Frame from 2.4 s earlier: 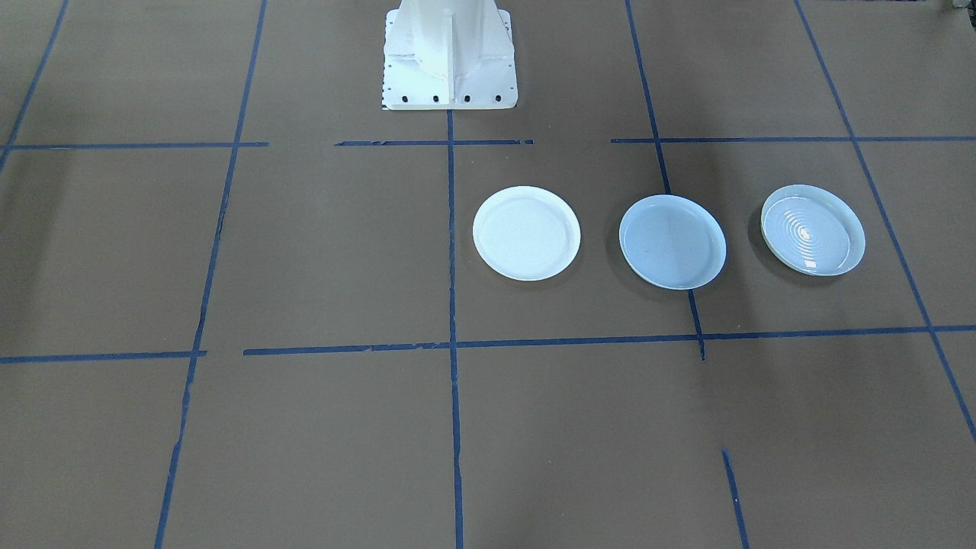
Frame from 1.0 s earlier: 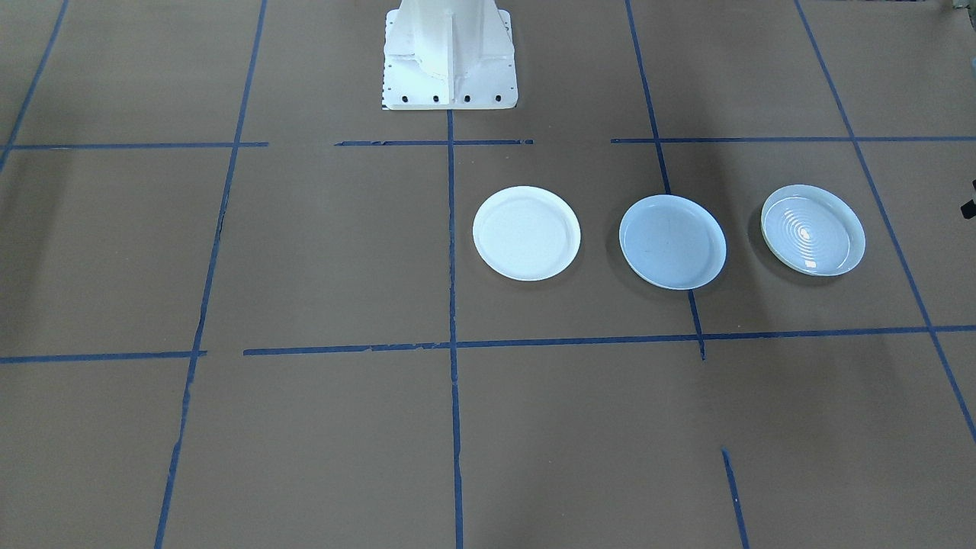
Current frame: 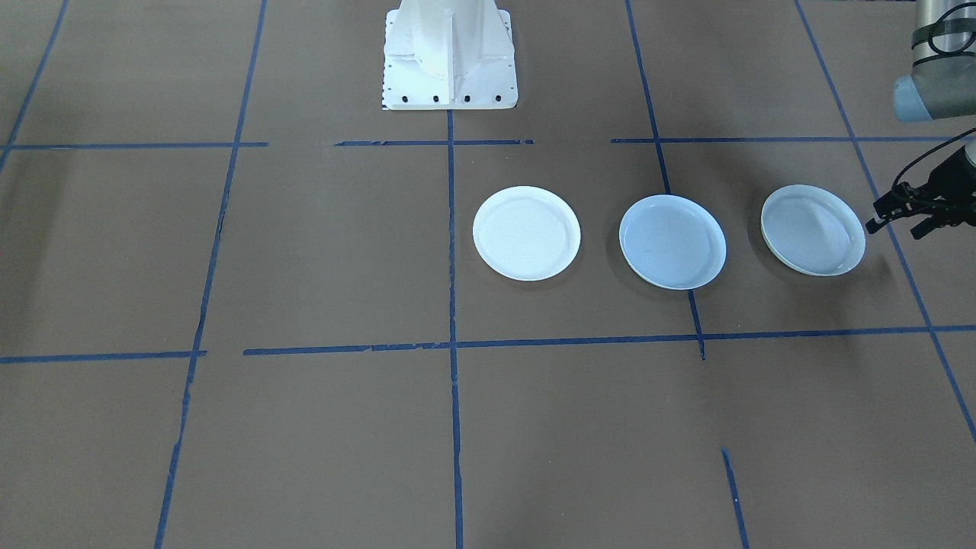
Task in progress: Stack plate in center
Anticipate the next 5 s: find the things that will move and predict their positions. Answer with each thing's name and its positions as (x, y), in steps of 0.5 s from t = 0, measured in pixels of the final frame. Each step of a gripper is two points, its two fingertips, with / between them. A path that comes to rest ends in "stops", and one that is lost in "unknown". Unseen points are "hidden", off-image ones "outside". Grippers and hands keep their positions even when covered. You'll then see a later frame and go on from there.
light blue plate: (813, 230) (813, 230) (813, 230) (812, 230) (811, 230) (809, 229) (797, 217) (782, 223) (766, 229) (749, 235) (682, 243)
black gripper: (871, 229)/(915, 235) (860, 230)/(897, 236) (850, 232)/(879, 238) (852, 232)/(873, 237) (854, 233)/(866, 237) (855, 232)/(859, 235) (846, 218)/(851, 221) (830, 222)/(835, 226) (815, 226)/(819, 230) (798, 230)/(802, 235) (731, 235)/(735, 239)

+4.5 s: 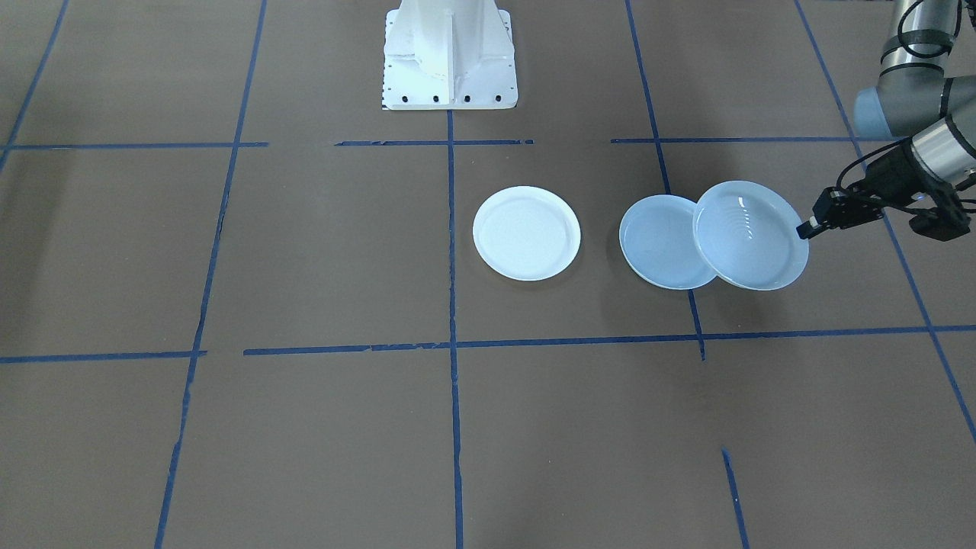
light blue plate: (750, 235) (683, 243) (679, 235) (679, 230) (677, 235) stops
black gripper: (799, 230)/(804, 235) (732, 234)/(736, 239) (727, 228)/(732, 232) (719, 219)/(730, 223) (691, 208)/(716, 212) (662, 196)/(702, 202) (620, 202)/(660, 205) (574, 212)/(611, 211) (549, 221)/(580, 218) (558, 224)/(579, 223) (570, 218)/(584, 218)

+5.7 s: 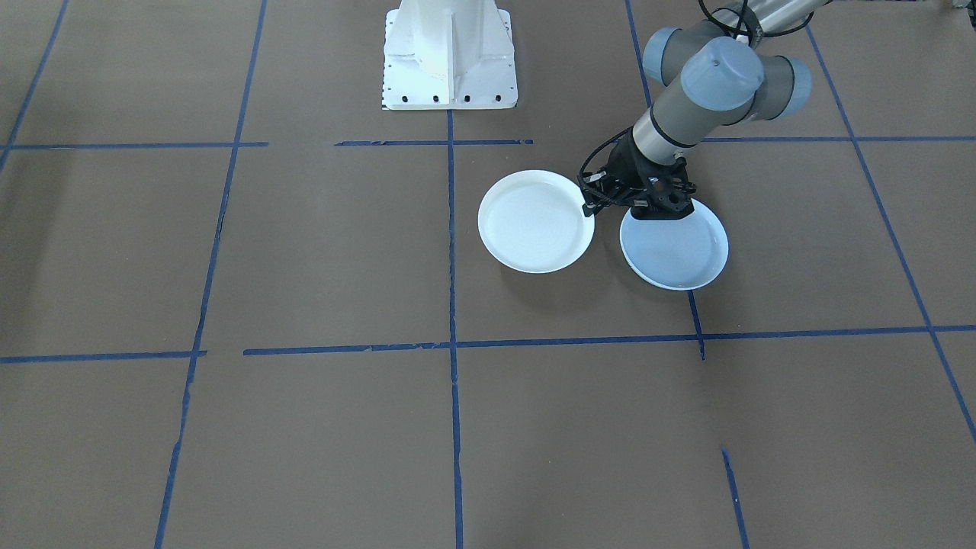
white plate: (535, 221) (583, 221) (631, 221) (667, 221) (674, 223) (674, 233) stops
black gripper: (586, 210)/(590, 212) (634, 212)/(638, 214) (682, 214)/(687, 215) (719, 215)/(724, 217) (725, 216)/(733, 218) (723, 216)/(748, 220) (740, 217)/(781, 224) (805, 222)/(860, 233) (869, 228)/(939, 242) outside outside

